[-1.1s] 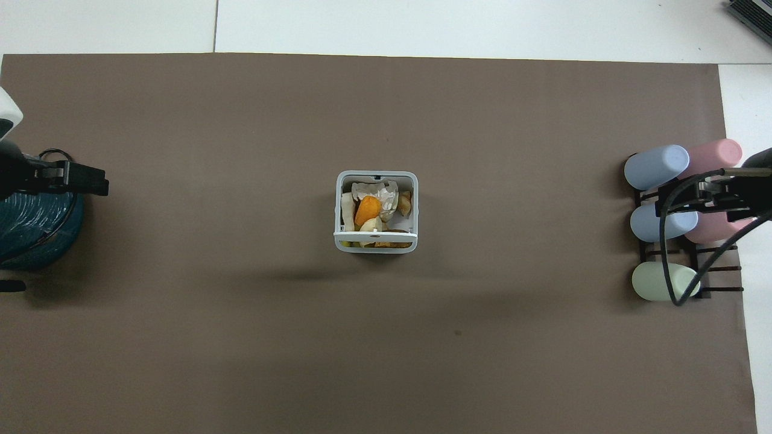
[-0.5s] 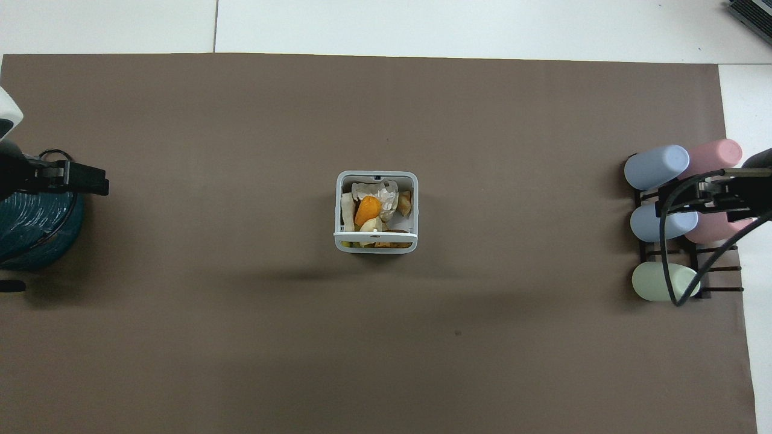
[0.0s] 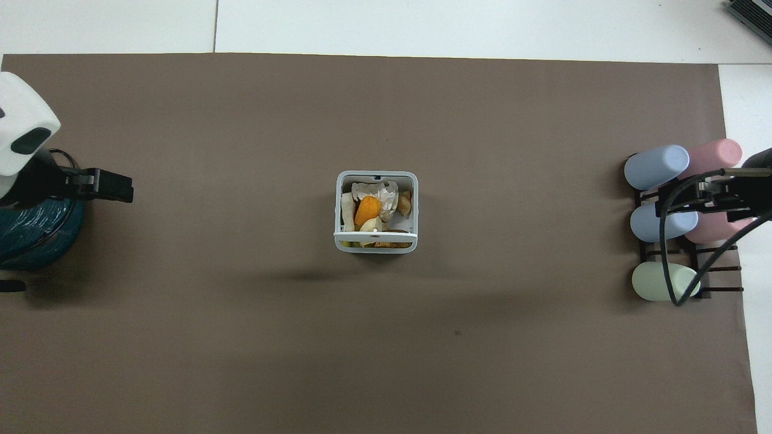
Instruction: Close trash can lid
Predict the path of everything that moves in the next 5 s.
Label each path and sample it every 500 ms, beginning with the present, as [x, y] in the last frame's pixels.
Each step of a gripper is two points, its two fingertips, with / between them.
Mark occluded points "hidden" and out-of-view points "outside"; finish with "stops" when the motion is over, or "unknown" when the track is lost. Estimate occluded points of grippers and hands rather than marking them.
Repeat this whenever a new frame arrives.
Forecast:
white trash can lid: [376, 239] [376, 239] [376, 239] [376, 239] [376, 239] [378, 222] [378, 214] stops
robot's left gripper: [127, 193]/[62, 192] [208, 235]/[178, 238] [265, 257]/[264, 257] [321, 267]/[320, 267] [361, 251]/[360, 251] [372, 212]/[371, 212] [370, 187]/[369, 187] [379, 181]/[379, 181] [380, 179]/[379, 179] [379, 178]/[379, 178] [301, 144]/[299, 145]

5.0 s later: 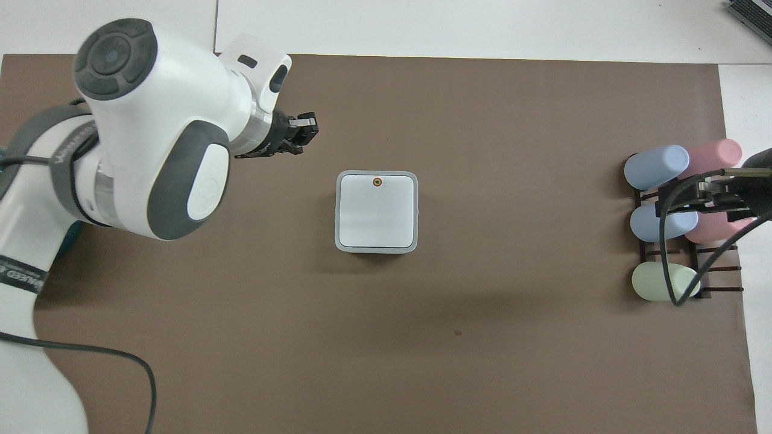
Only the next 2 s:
robot's left gripper: [295, 144]/[293, 144] [134, 152]/[127, 154] [47, 186]/[28, 187] [69, 172]/outside [75, 158]/[4, 160]

